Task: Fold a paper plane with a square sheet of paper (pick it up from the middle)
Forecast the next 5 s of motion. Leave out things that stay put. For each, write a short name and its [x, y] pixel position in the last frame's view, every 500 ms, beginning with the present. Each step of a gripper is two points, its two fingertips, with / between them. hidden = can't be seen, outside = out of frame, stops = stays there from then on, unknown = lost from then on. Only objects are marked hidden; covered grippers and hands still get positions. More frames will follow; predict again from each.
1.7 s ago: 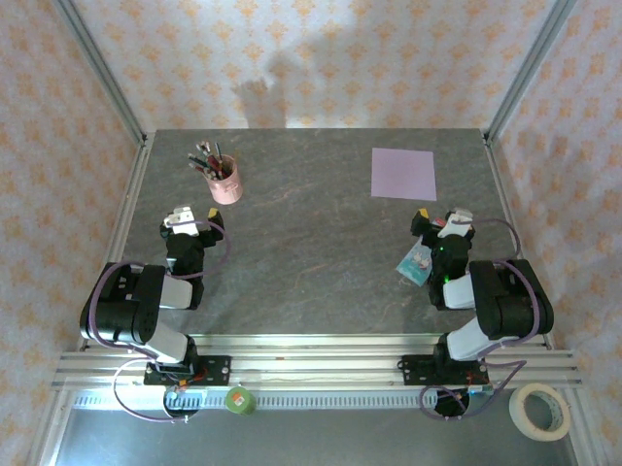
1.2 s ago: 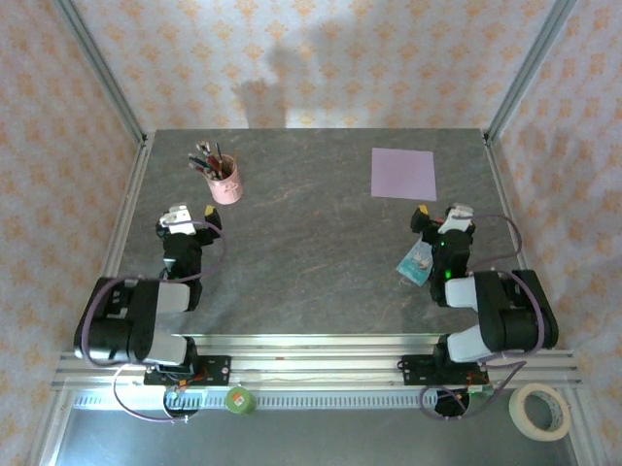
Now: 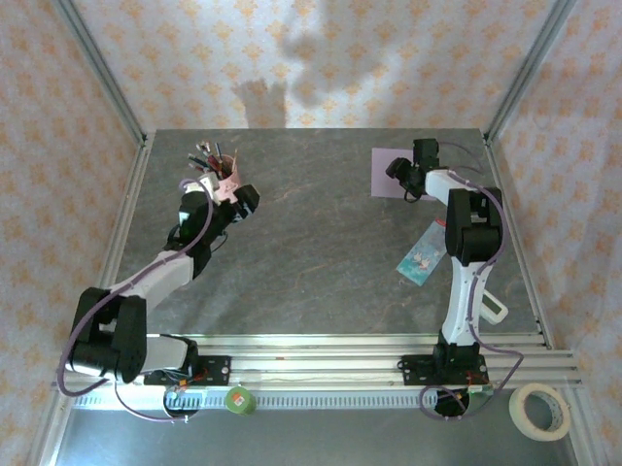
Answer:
purple square paper sheet: [403, 175] [366, 196] [329, 218] [322, 222] [321, 224] [318, 234] [315, 245] [315, 248] [315, 248] [312, 245] [315, 231]
robot's left gripper: [229, 201]/[253, 189] [251, 200]/[274, 190] [266, 202]/[288, 192] [261, 204]/[283, 192] [265, 209]/[286, 196] [279, 219]/[304, 210] [298, 230]/[328, 232] [306, 241]/[333, 246] [305, 242]/[332, 247] [305, 241]/[327, 245] [306, 228]/[316, 228]
robot's right gripper: [391, 173]/[407, 184] [354, 189]/[367, 200] [317, 207]/[335, 224] [319, 185]/[341, 195] [323, 190]/[343, 199] [334, 213]/[350, 230] [374, 188]/[396, 210] [373, 194]/[398, 214] [372, 199]/[397, 218] [372, 201]/[397, 220] [366, 201]/[388, 218]

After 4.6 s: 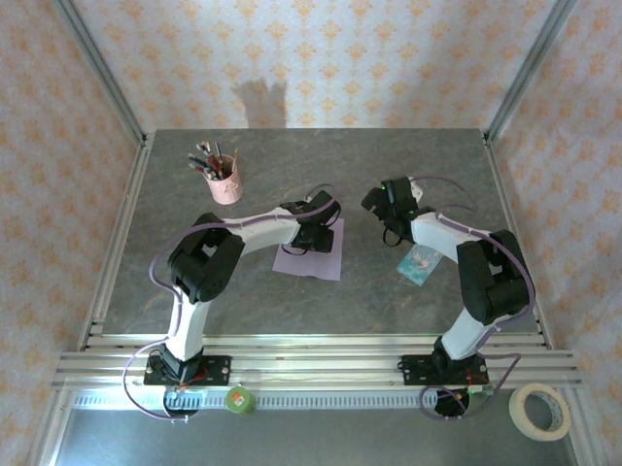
purple square paper sheet: [311, 245] [316, 226] [319, 238] [315, 240] stops
robot's left gripper: [305, 241]/[324, 243] [312, 219]/[320, 218] [314, 234]/[320, 232] [302, 237]/[309, 235] [302, 237]/[309, 236] [298, 234]/[311, 232] [294, 239]/[306, 238] [295, 238]/[308, 238] stops
robot's right gripper: [372, 201]/[397, 220] [362, 199]/[384, 215] [351, 202]/[368, 214] [331, 234]/[335, 236] [323, 239]/[324, 240] [324, 238]/[325, 238] [323, 236]/[324, 237] [344, 218]/[347, 219] [346, 219]/[348, 221] [345, 221]/[347, 223] [343, 224]/[346, 226]

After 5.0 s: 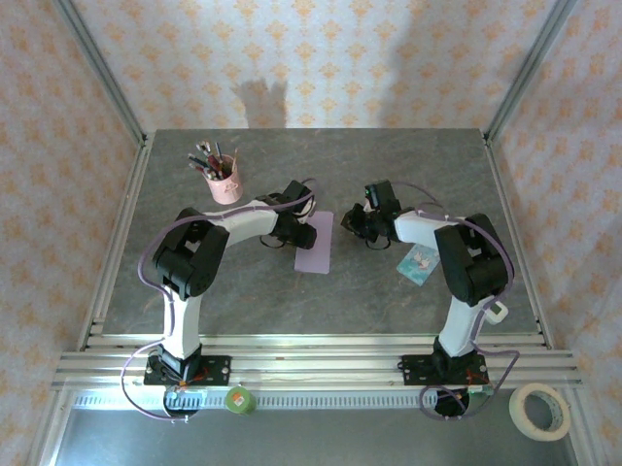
robot's right gripper: [343, 224]/[346, 226] [340, 225]/[343, 226] [326, 237]/[327, 238] [326, 236]/[327, 237] [325, 236]/[326, 237] [328, 220]/[330, 221] [337, 213]/[340, 215] [336, 215]/[338, 217] [335, 216]/[337, 218] [334, 219]/[336, 220] [331, 223]/[333, 225]

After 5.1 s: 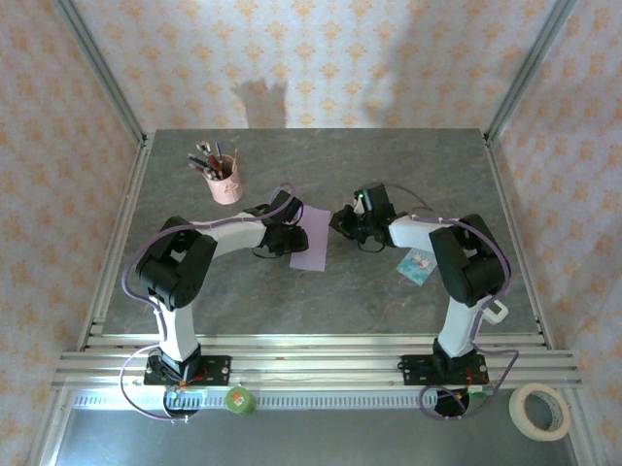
robot's left gripper: [292, 250]/[303, 248] [292, 250]/[303, 248] [292, 250]/[304, 248] [286, 236]/[301, 231] [313, 226]/[314, 225] [312, 239]/[313, 239] [305, 241]/[305, 241] [292, 233]/[293, 233] [307, 235]/[308, 235] [284, 230]/[284, 230] [310, 226]/[311, 226]
robot's right gripper: [330, 225]/[332, 226] [319, 233]/[320, 234] [319, 237]/[321, 238] [321, 238]/[321, 238] stops

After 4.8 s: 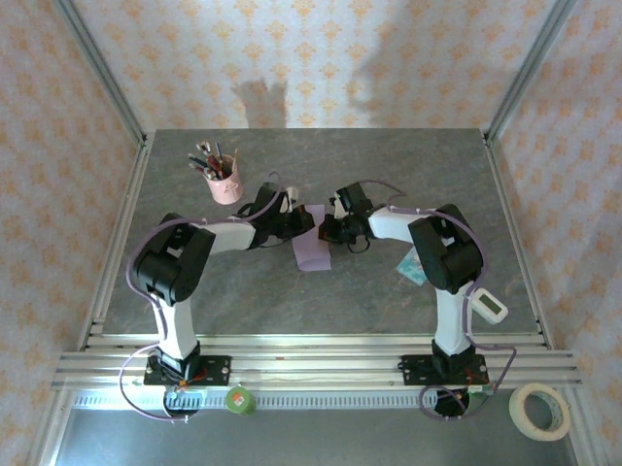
robot's left gripper: [313, 223]/[314, 223] [299, 224]/[299, 224] [294, 213]/[295, 213] [300, 218]/[301, 218] [291, 213]/[291, 213] [297, 208]/[298, 208] [295, 209]/[296, 209] [285, 203]/[285, 203] [309, 228]/[309, 227] [300, 245]/[300, 245] [284, 243]/[285, 242]

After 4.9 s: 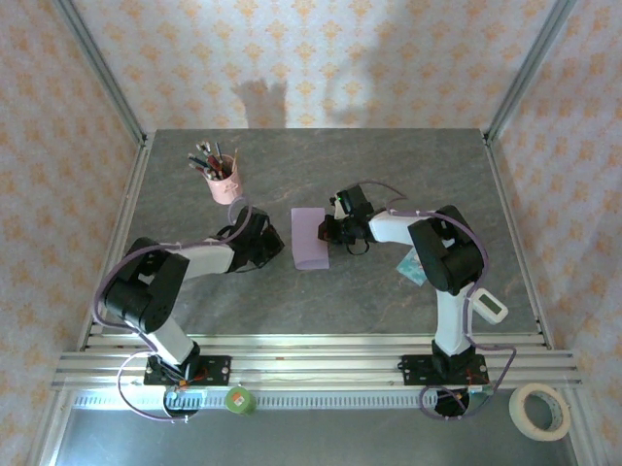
robot's left gripper: [281, 246]/[281, 246] [304, 247]/[304, 246] [288, 257]/[288, 257] [304, 245]/[304, 245] [292, 254]/[293, 254] [295, 246]/[295, 246] [299, 259]/[300, 259] [282, 252]/[282, 251] [303, 228]/[303, 228] stops
robot's right gripper: [323, 242]/[323, 242] [323, 242]/[323, 242] [324, 241]/[324, 241] [324, 241]/[324, 241] [324, 241]/[324, 241] [325, 240]/[325, 240] [325, 240]/[325, 240] [324, 235]/[324, 235] [326, 231]/[338, 234] [337, 251]/[348, 258] [334, 256]/[343, 261]

